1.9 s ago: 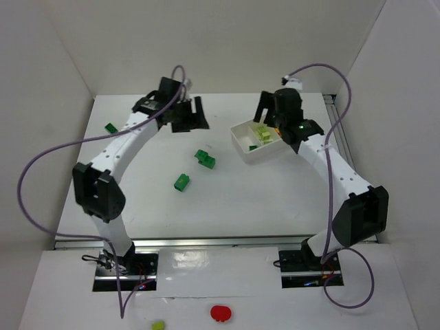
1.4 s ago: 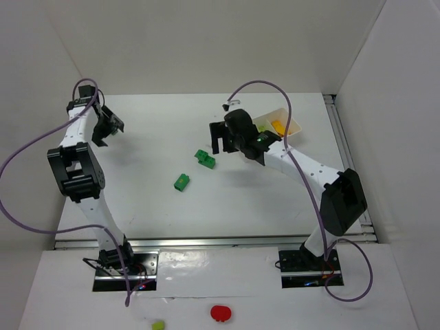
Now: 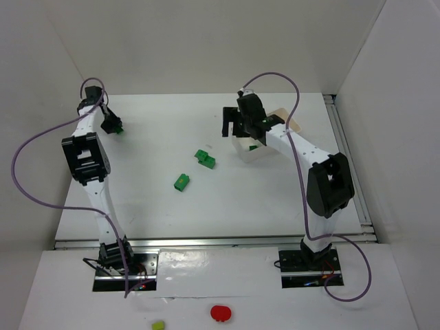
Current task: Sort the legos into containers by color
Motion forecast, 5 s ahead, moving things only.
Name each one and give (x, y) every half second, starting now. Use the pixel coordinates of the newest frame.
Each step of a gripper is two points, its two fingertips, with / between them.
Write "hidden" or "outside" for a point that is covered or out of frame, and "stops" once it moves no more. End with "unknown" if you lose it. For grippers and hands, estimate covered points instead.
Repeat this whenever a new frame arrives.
small green lego brick: (118, 129) (171, 130) (232, 131) (248, 139) (245, 146) (245, 146) (245, 146) (245, 146) (245, 146) (245, 146) hidden
green lego brick: (181, 181) (181, 181) (181, 181) (181, 181) (181, 181) (182, 181) (182, 181) hidden hidden (193, 171) (218, 166)
green lego brick: (181, 183) (181, 183) (181, 183) (181, 183) (181, 183) (182, 183) (182, 183) hidden hidden (193, 173) (215, 168)
green lego brick: (181, 185) (181, 185) (181, 185) (181, 185) (181, 185) (182, 185) (182, 184) hidden hidden (191, 175) (212, 171)
robot's left gripper: (114, 130)/(119, 126) (171, 116)/(176, 113) (240, 123)/(245, 122) (247, 132)/(257, 129) (228, 129)/(238, 127) (174, 174)/(194, 175) (176, 181)/(190, 182) (175, 182)/(191, 183) (183, 177)/(192, 178) (187, 167)/(194, 168) (213, 173)/(215, 175)
robot's right gripper: (223, 132)/(244, 132) (252, 131)/(272, 137) (272, 131)/(292, 140) (277, 132)/(297, 142) (260, 139)/(278, 144) (245, 142)/(264, 145) (246, 142)/(265, 144) (247, 141)/(267, 144) (248, 140)/(268, 143) (239, 145)/(257, 144) (222, 156)/(230, 149)

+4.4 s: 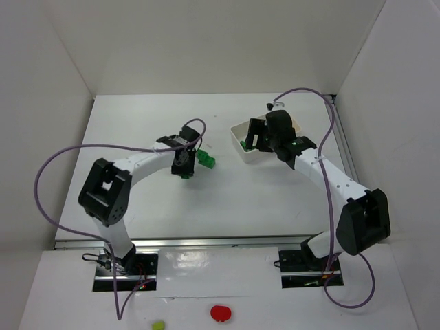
green lego brick: (186, 173) (212, 167) (219, 164) (218, 160) (233, 143) hidden (250, 143) stops
green lego brick: (186, 175) (209, 169) (215, 166) (215, 163) (208, 164) (207, 164) (207, 164) (208, 163) (209, 160) stops
green lego brick: (185, 176) (207, 172) (212, 169) (212, 166) (206, 166) (206, 166) (206, 166) (206, 165) stops
robot's left gripper: (181, 174)/(189, 174) (210, 172)/(213, 173) (215, 171)/(217, 173) (214, 169)/(216, 171) (208, 167)/(210, 168) (207, 166)/(209, 167) (207, 166)/(209, 167) (209, 165)/(210, 166) stops
robot's right gripper: (246, 141)/(266, 143) (223, 155)/(234, 149) (219, 164)/(224, 157) (218, 160)/(220, 158) (232, 144)/(237, 143) (245, 133)/(252, 134) (239, 132)/(256, 133) (215, 142)/(223, 136) (208, 160)/(211, 155) stops

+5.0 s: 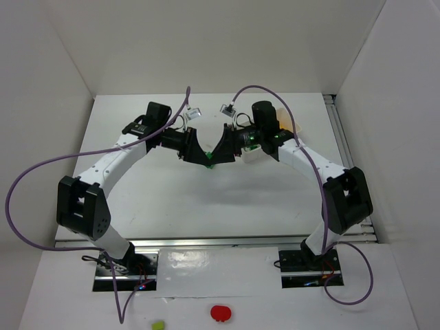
green lego brick: (209, 159) (210, 158) (233, 133) hidden (250, 142) stops
green lego brick: (207, 162) (208, 162) (206, 164) (220, 153) (230, 135) (243, 132) (248, 143) stops
robot's left gripper: (209, 162)/(210, 163) (209, 162)/(210, 163) (208, 163)/(210, 164) (220, 154)/(225, 155) (229, 135)/(234, 134) (242, 132)/(247, 130) (242, 137)/(252, 135) (195, 141)/(213, 136) (194, 160)/(209, 154) (200, 155)/(207, 153) (195, 151)/(213, 148)
robot's right gripper: (208, 162)/(209, 157) (211, 159)/(211, 157) (228, 136)/(232, 136) (250, 127)/(257, 129) (243, 135)/(262, 138) (264, 122)/(284, 127) (280, 130)/(301, 137) (274, 134)/(294, 140) (273, 135)/(293, 141) stops

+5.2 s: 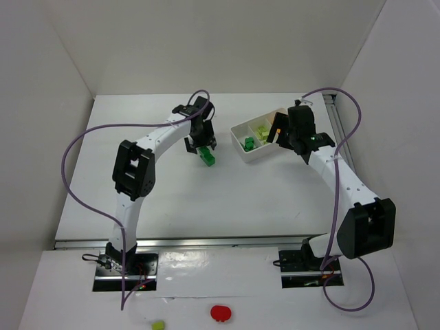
square green lego brick: (203, 151) (204, 151) (210, 137) (207, 130) (213, 128) (211, 126) (210, 126) (208, 124) (207, 124) (207, 124) (205, 130)
flat green lego plate: (206, 157) (206, 157) (212, 142) (210, 138) (214, 137) (214, 135) (213, 134) (211, 133) (210, 133) (210, 133) (208, 155)
green lego brick: (209, 159) (208, 159) (214, 143) (215, 140) (221, 139) (220, 136) (219, 136) (217, 134) (217, 133) (217, 133) (219, 137)
flat green lego plate: (208, 160) (208, 160) (213, 145) (212, 142) (218, 141) (217, 139) (216, 138) (215, 138) (214, 136) (214, 136) (216, 140)
robot's left gripper: (197, 153)/(212, 149) (201, 152)/(208, 150) (207, 140)/(214, 138) (207, 137)/(210, 134) (212, 134)/(213, 133) (211, 133)/(211, 132) (211, 133)/(212, 131) (214, 136)/(214, 135) (214, 136)/(214, 135) (213, 136)/(213, 135) (210, 139)/(211, 137)
robot's right gripper: (270, 137)/(289, 142) (269, 137)/(289, 143) (267, 138)/(286, 143) (238, 138)/(251, 139) (214, 150)/(221, 147) (215, 146)/(218, 145) (214, 146)/(217, 145) (212, 145)/(215, 145) (212, 142)/(214, 142) (212, 142)/(215, 141) (213, 146)/(216, 145)

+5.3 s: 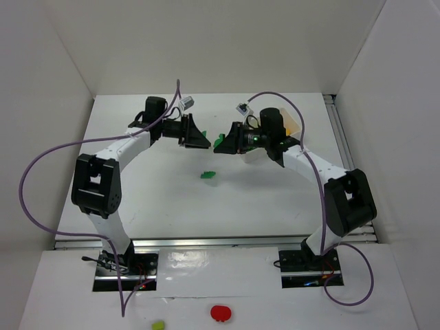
square green lego brick: (203, 135) hidden (195, 166) stops
green lego brick: (221, 141) (227, 147) (229, 149) (228, 149) (224, 151) (221, 153) (221, 152) (221, 151) (223, 153) stops
flat green lego plate: (218, 144) (225, 150) (228, 152) (226, 151) (222, 153) (219, 155) (219, 155) (219, 154) (220, 156) stops
robot's left gripper: (208, 147)/(210, 145) (197, 163)/(202, 160) (188, 169)/(201, 169) (191, 147)/(205, 146) (206, 152)/(215, 150) (214, 154)/(216, 153) (218, 157)/(218, 157) stops
robot's right gripper: (214, 150)/(218, 150) (222, 158)/(227, 157) (226, 158)/(233, 158) (224, 158)/(231, 157) (221, 160)/(227, 159) (216, 165)/(220, 163) (217, 162)/(219, 160) (216, 162)/(223, 159) (222, 152)/(229, 149) (222, 148)/(228, 146) (220, 152)/(222, 150)

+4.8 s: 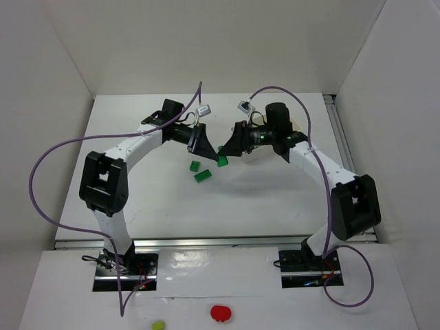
green lego brick: (224, 155) (225, 155) (230, 153) (237, 149) (245, 145) (249, 144) stops
flat green lego plate: (221, 157) (222, 157) (222, 155) (222, 153) (222, 151) (227, 147) (236, 143) (239, 136) (240, 135) (241, 138) (243, 144)
robot's left gripper: (218, 159)/(219, 159) (218, 158)/(218, 158) (219, 158)/(220, 158) (217, 157)/(218, 157) (217, 157)/(218, 157) (222, 148)/(225, 147) (236, 143)/(240, 143) (235, 132)/(240, 132) (235, 130)/(240, 130) (233, 132)/(244, 130) (219, 128)/(232, 128)
robot's right gripper: (219, 153)/(224, 150) (220, 151)/(223, 149) (235, 142)/(239, 143) (246, 135)/(252, 136) (245, 135)/(252, 136) (237, 135)/(252, 137) (260, 130)/(277, 134) (283, 134)/(301, 141) (284, 137)/(301, 144) (283, 138)/(301, 144) (279, 140)/(297, 145)

